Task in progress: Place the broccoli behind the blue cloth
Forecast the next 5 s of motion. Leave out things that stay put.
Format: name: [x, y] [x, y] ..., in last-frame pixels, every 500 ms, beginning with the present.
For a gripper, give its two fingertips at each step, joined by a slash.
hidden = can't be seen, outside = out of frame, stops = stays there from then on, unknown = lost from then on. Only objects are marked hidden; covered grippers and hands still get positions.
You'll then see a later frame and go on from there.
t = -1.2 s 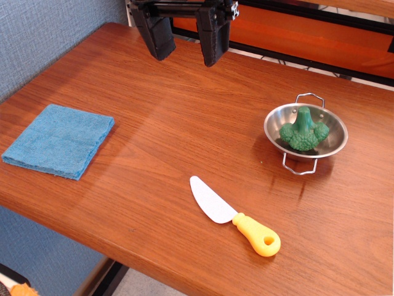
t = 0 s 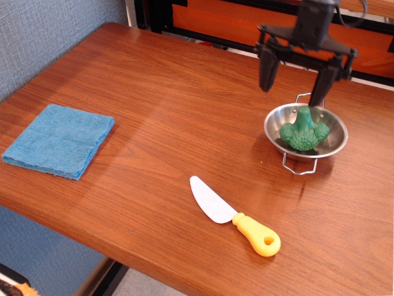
green toy broccoli: [304, 131] [304, 131] [300, 119] [295, 104] [291, 89] [236, 67] [159, 69] [141, 77] [134, 79] [132, 81] [131, 82]
black robot gripper: [265, 90]/[313, 105] [277, 106]/[323, 123] [280, 101]/[318, 115] [280, 90]/[311, 100] [281, 80]/[303, 84] [228, 58]/[248, 60] [150, 62]/[169, 62] [133, 71]/[150, 70] [125, 69]/[147, 68] [123, 59]/[156, 57] [122, 48]/[166, 46]

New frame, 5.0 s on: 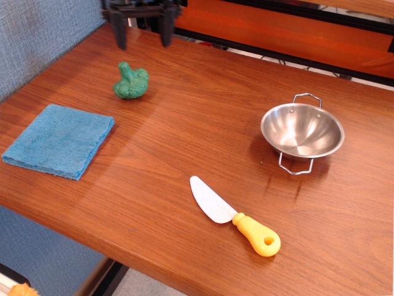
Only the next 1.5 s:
black robot gripper: [122, 48]/[166, 46] [174, 50]/[220, 53] [175, 54]/[226, 59] [161, 68]/[215, 74]

